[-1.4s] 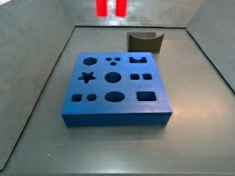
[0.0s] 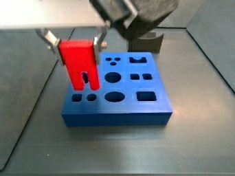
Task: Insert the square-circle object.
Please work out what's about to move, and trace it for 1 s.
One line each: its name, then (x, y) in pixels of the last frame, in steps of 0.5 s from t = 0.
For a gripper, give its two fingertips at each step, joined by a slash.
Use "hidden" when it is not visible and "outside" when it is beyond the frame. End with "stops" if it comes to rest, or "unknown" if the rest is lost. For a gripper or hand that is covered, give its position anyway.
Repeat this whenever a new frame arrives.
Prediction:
red two-pronged peg: (80, 63) (79, 76) (77, 79)
robot gripper: (62, 65)/(98, 64) (62, 77)/(95, 75) (62, 81)/(94, 78)

